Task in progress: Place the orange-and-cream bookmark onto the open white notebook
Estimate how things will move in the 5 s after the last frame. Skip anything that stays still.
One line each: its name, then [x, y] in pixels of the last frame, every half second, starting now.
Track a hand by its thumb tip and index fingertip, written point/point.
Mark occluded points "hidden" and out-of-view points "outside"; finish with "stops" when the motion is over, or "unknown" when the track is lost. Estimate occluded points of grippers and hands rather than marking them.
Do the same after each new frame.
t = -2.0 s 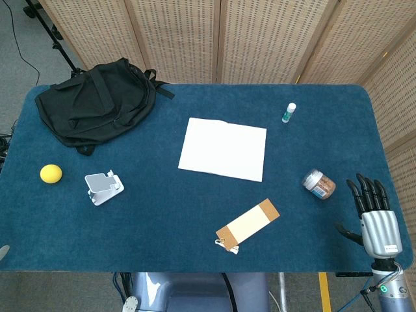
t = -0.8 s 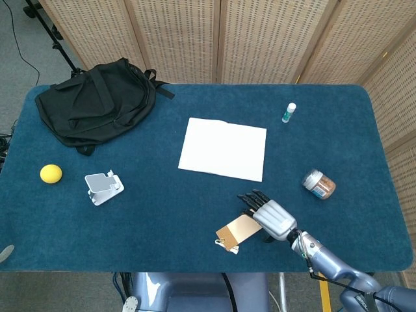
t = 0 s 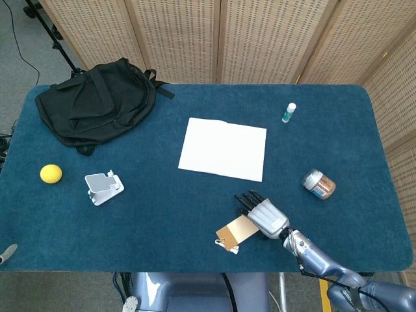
orange-and-cream bookmark: [248, 225] [248, 225] [250, 227] [243, 212] [242, 181] [248, 159] [246, 153] [242, 153] stops
left robot hand: [16, 245]/[0, 199] [17, 245]/[0, 199] [18, 245]/[0, 199] [17, 243]/[0, 197] [19, 239]/[1, 194] [24, 235]/[3, 190] [25, 234]/[4, 189] [26, 235]/[7, 189] [29, 236]/[11, 190] stops
right robot hand: [260, 236]/[240, 211] [257, 234]/[238, 210] [255, 233]/[240, 213] [247, 218]/[232, 198] [241, 187]/[228, 170] [243, 165]/[231, 152] [240, 158]/[227, 143] [239, 157]/[224, 136] [246, 162]/[232, 137] [262, 161]/[253, 136] [265, 161]/[257, 138]

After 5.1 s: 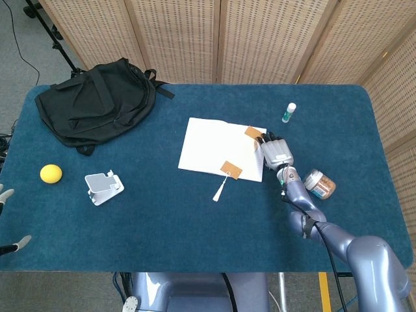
orange-and-cream bookmark: [242, 153] [240, 153] [235, 153] [233, 153] stops
left robot hand: [30, 237]/[13, 190] [30, 237]/[13, 190] [31, 238]/[15, 191] [32, 238]/[15, 192] [32, 237]/[16, 191] [32, 237]/[16, 191] [34, 238]/[19, 192] [37, 241]/[24, 193] stops
right robot hand: [265, 161]/[257, 138] [261, 160]/[254, 140] [254, 158]/[247, 139] [250, 157]/[243, 138] [247, 155]/[241, 136] [244, 154]/[235, 133] [241, 155]/[228, 131] [250, 175]/[234, 149] [258, 197]/[242, 173] [248, 200]/[234, 180] [245, 198]/[230, 179]

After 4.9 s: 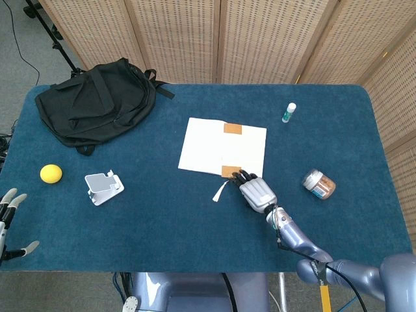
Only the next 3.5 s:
left robot hand: [38, 242]/[26, 195] [38, 242]/[26, 195] [38, 242]/[25, 195] [38, 242]/[25, 195] [37, 242]/[24, 195] [36, 243]/[23, 196] [36, 244]/[23, 196] [32, 243]/[16, 196]
right robot hand: [245, 198]/[231, 179] [242, 198]/[227, 178] [242, 197]/[227, 176] [243, 194]/[229, 172] [243, 194]/[229, 172] [240, 193]/[228, 172] [234, 194]/[218, 165] [264, 199]/[256, 155]

